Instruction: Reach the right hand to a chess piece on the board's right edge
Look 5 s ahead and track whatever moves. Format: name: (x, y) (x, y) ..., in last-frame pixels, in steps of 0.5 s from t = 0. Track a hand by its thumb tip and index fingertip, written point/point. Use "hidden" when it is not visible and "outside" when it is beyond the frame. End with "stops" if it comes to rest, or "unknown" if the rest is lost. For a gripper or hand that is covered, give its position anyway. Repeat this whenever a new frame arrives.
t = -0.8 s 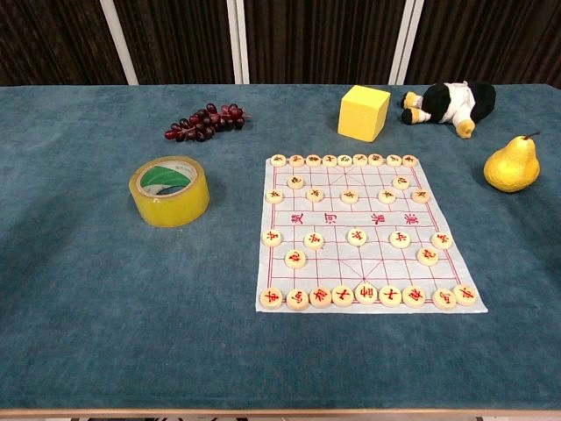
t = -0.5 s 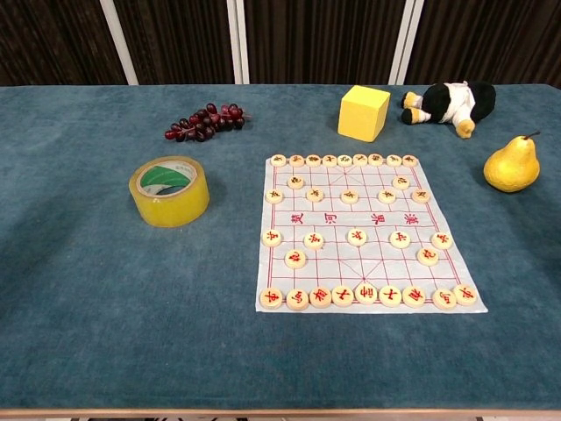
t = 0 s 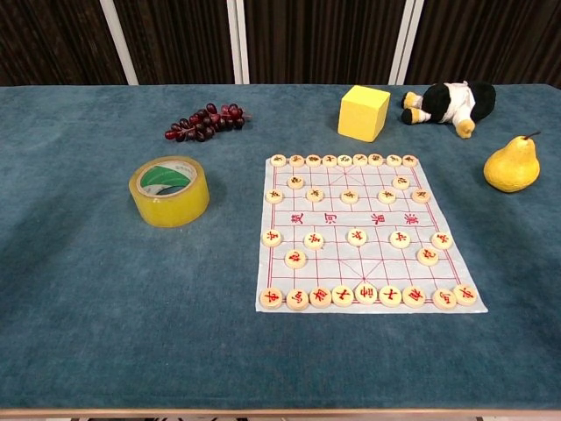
round wooden chess piece with red character: (442, 240) (442, 240) (442, 240) (442, 240) (442, 240) (442, 240) (442, 242) (440, 232) (439, 218) (440, 216) (440, 223)
five-fingered robot hand: outside outside (444, 213)/(437, 196) (448, 228)/(437, 208) (452, 242)/(443, 220) (447, 246)/(438, 225) (445, 250)/(439, 230) (442, 241)/(438, 220) (440, 226)/(437, 207) (440, 223)/(438, 205) (441, 230)/(439, 211)

